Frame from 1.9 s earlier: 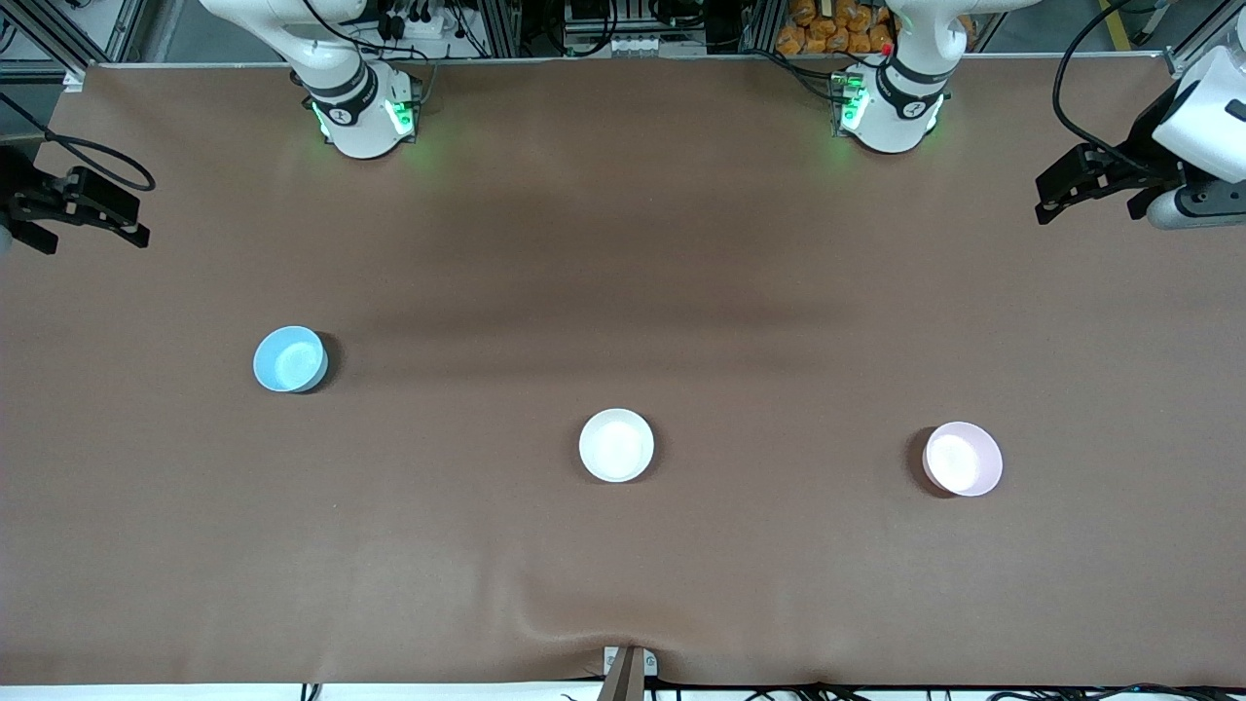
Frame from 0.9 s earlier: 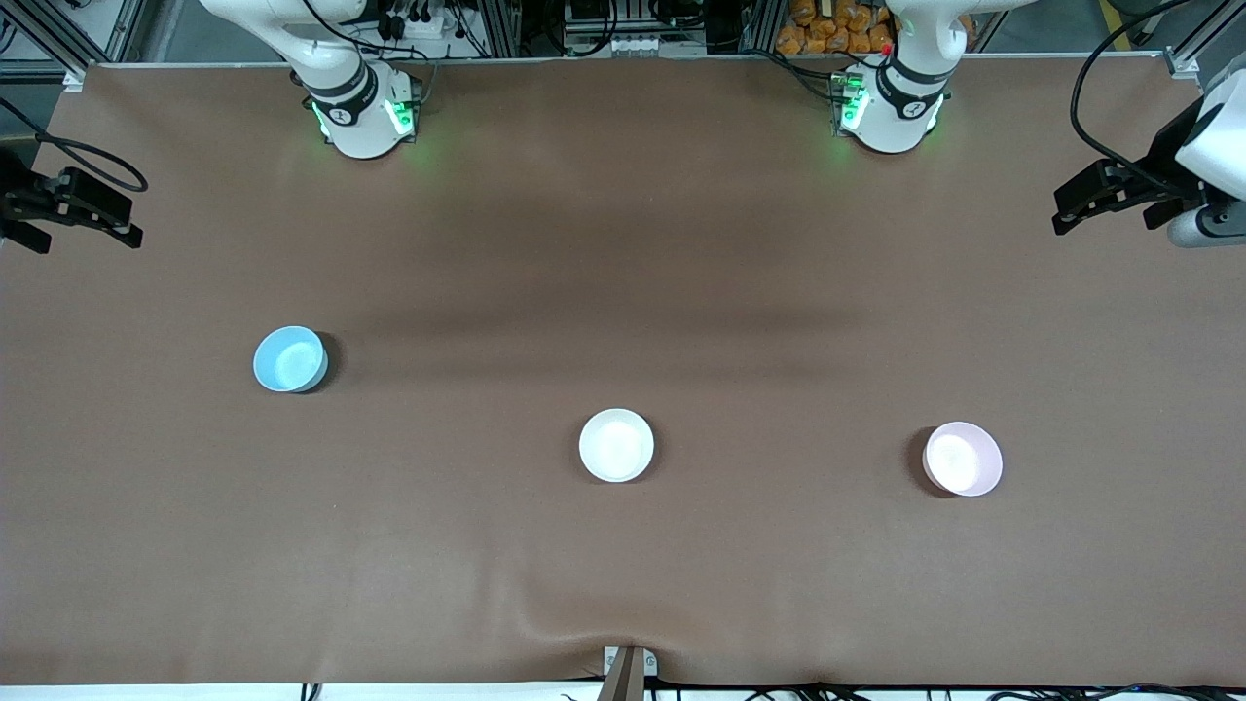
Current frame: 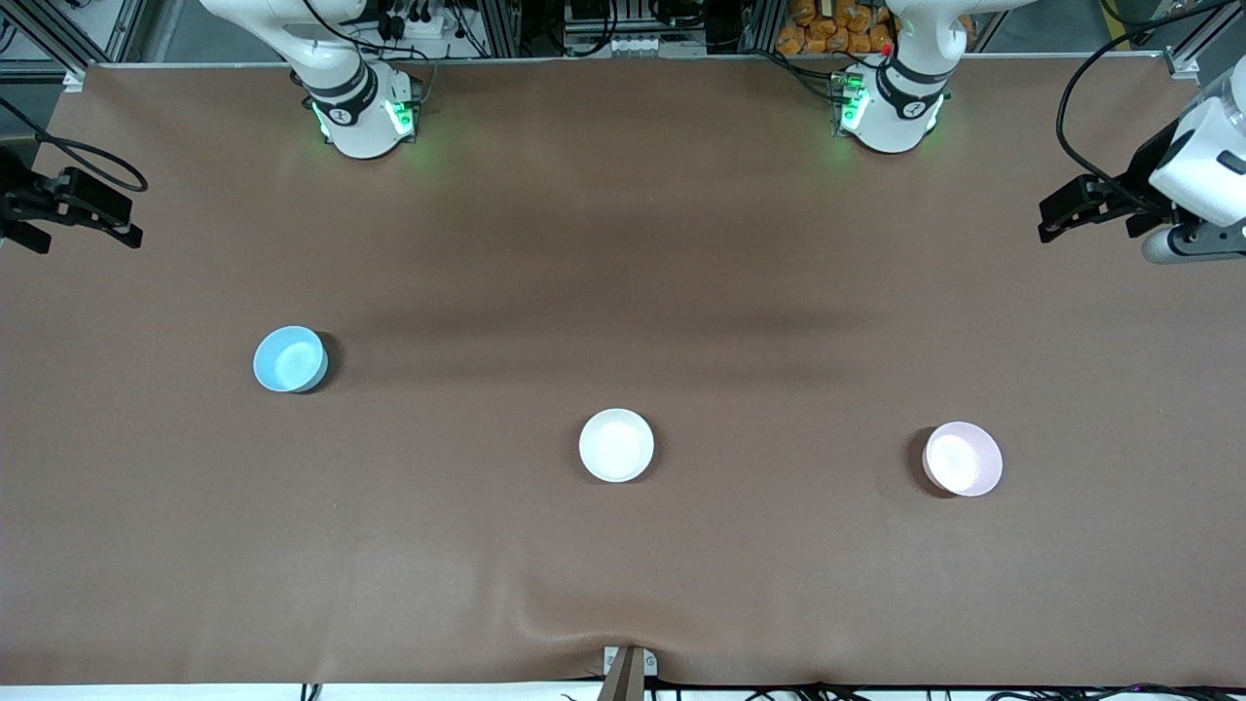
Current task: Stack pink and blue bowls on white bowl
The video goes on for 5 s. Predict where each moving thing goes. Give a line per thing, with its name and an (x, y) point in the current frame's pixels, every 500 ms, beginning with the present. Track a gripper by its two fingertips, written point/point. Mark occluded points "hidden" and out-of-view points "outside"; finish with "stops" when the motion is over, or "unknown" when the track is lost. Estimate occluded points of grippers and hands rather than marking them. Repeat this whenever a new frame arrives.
pink bowl: (962, 460) (962, 460) (962, 460) (962, 460) (962, 460) (962, 460) (962, 460) (962, 460) (964, 462) (937, 459) (873, 452)
robot's left gripper: (1044, 236)/(1125, 230) (1037, 271)/(1112, 264) (1030, 318)/(1099, 310) (1014, 355)/(1080, 348) (1012, 370)/(1075, 361) (1006, 400)/(1065, 392) (1003, 448)/(1048, 444) (992, 465)/(1022, 461) (999, 464)/(1000, 464) (980, 462)/(981, 462) (907, 456)/(908, 456)

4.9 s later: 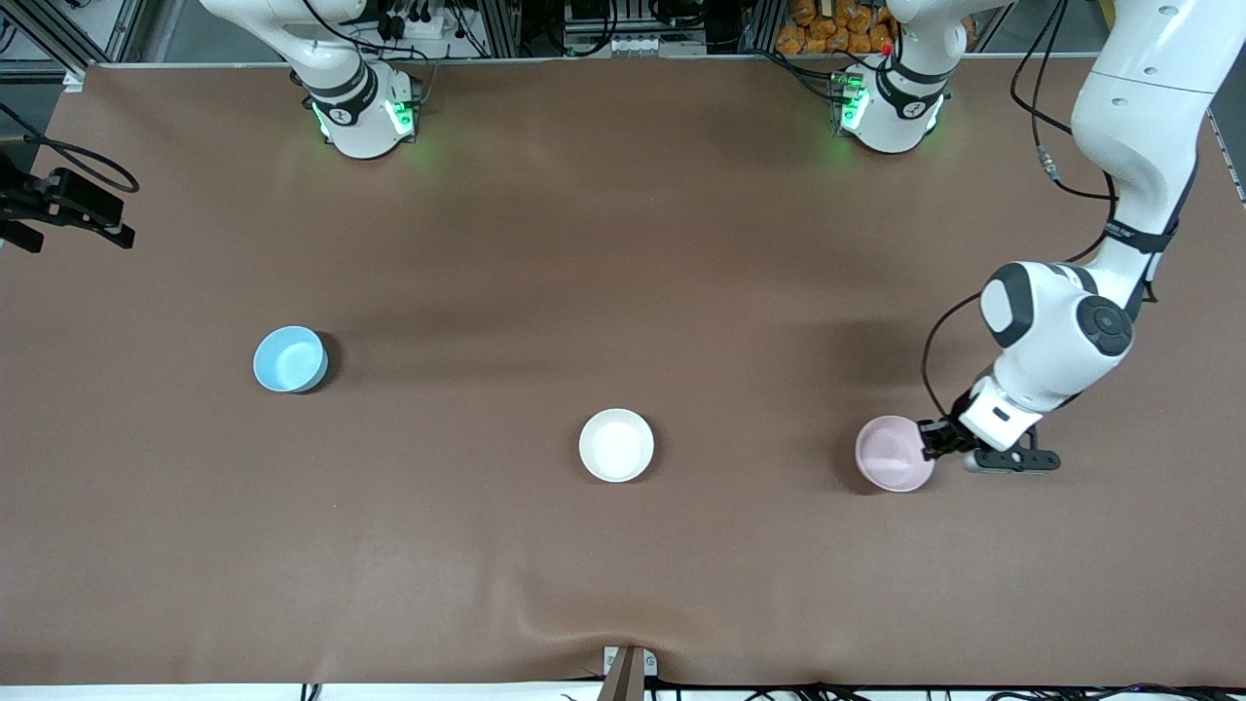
pink bowl: (894, 454) (820, 447) (748, 440) (685, 432) (642, 426) (619, 425) (612, 429) (615, 441) stops
robot's left gripper: (925, 457)/(926, 457) (865, 451)/(866, 451) (783, 446)/(785, 446) (712, 441)/(713, 441) (677, 434)/(678, 434) (655, 435)/(656, 435) (638, 431)/(640, 431) (648, 447)/(650, 447) (643, 448)/(645, 448) (641, 445)/(644, 446) (628, 446)/(665, 449)

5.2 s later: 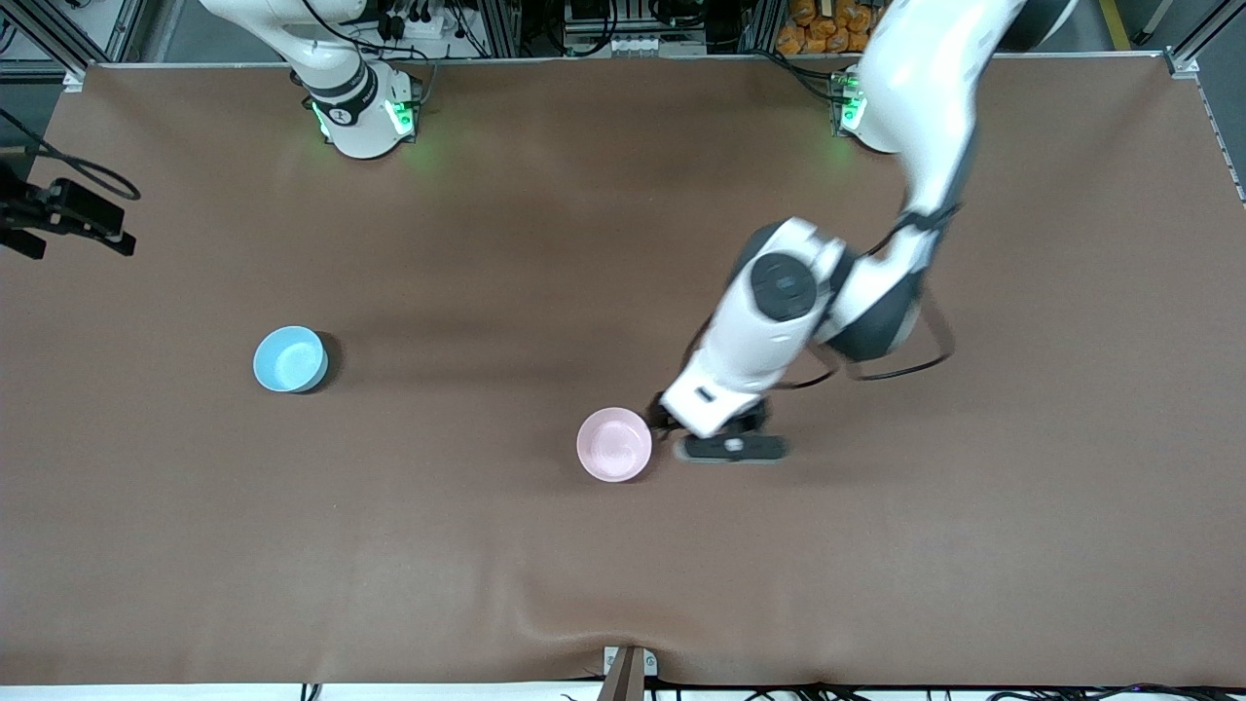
blue bowl: (290, 358) (290, 358) (290, 358) (290, 358) (290, 358) (290, 358) (294, 359) (313, 360) (369, 366) (455, 386) (558, 413)
robot's left gripper: (667, 433)/(725, 434) (841, 365)/(913, 351) (994, 328)/(1069, 308) (1058, 303)/(1134, 287) (1078, 293)/(1153, 280) (1075, 291)/(1150, 279) (1074, 289)/(1148, 278) (1073, 284)/(1148, 273) stops
robot's right gripper: (45, 251)/(129, 248) (27, 277)/(106, 281) (91, 333)/(156, 339) (187, 358)/(240, 358) (217, 357)/(250, 356) (245, 360)/(261, 360) (254, 360)/(255, 360) (276, 357)/(277, 357) (325, 359)/(326, 359) (417, 373)/(418, 373) (535, 394)/(536, 394)

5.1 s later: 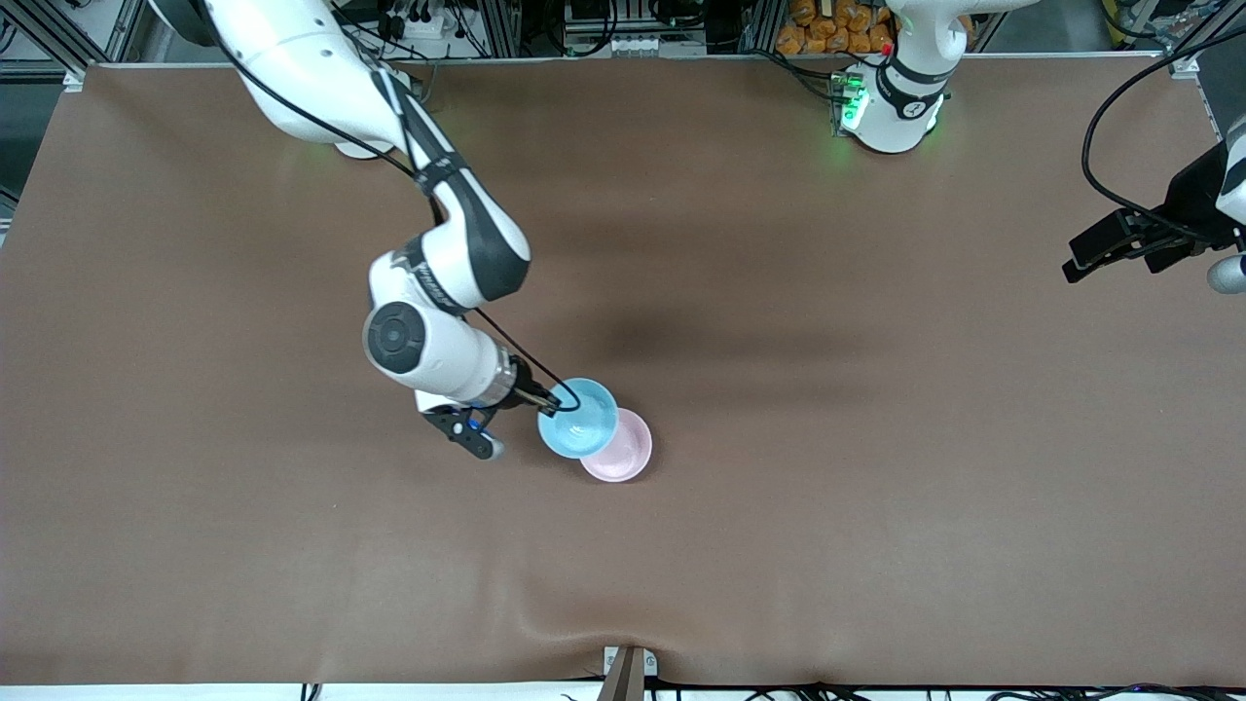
blue bowl: (578, 419) (596, 434) (608, 438) stops
robot's left gripper: (1070, 276)/(1145, 266) (1072, 276)/(1148, 267) (1069, 276)/(1144, 268) (1068, 275)/(1144, 268) (1067, 275)/(1143, 268) (1066, 275)/(1141, 268) (1049, 266)/(1127, 261) (1050, 249)/(1130, 244) stops
robot's right gripper: (547, 398)/(548, 398) (570, 416)/(571, 417) (579, 414)/(580, 415) (582, 416)/(583, 417) (582, 421)/(585, 423) (563, 414)/(595, 437) (482, 412)/(529, 444) (345, 386)/(401, 416) (199, 337)/(267, 357) (111, 276)/(189, 286) (86, 255)/(163, 260)

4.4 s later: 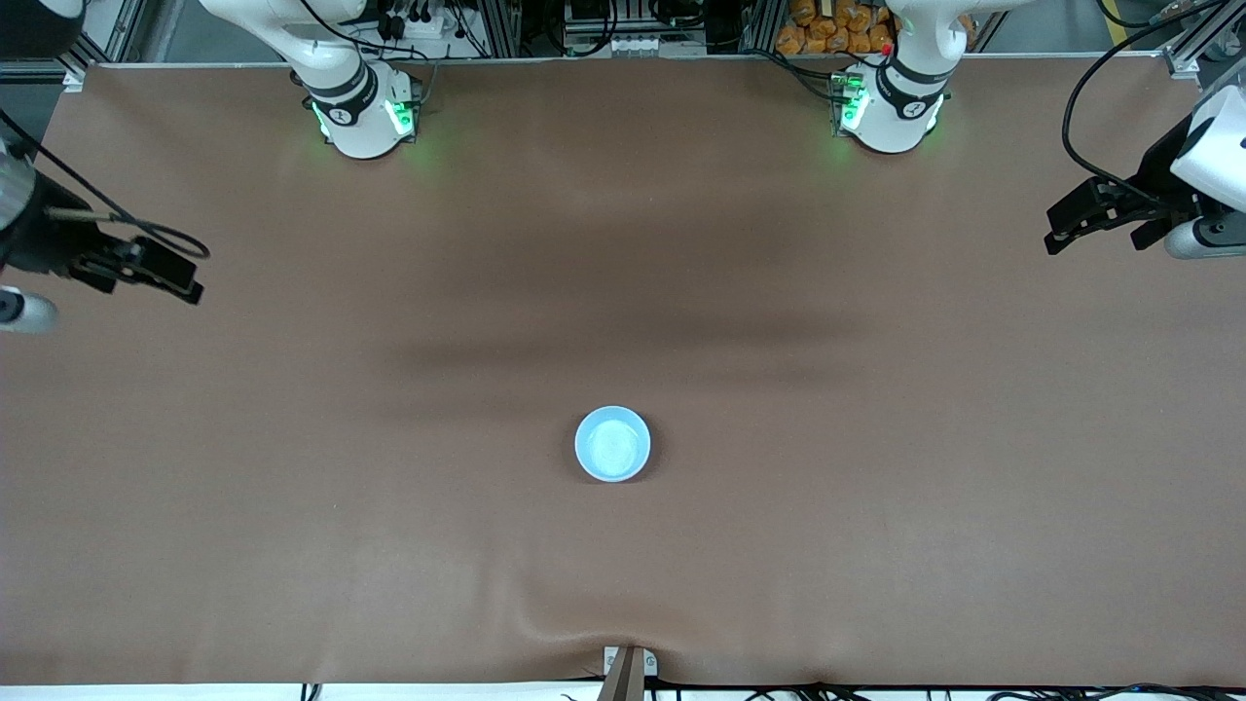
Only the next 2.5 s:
robot's right gripper: (118, 287)/(197, 297) (101, 257)/(178, 263) (70, 259)/(150, 262) stops

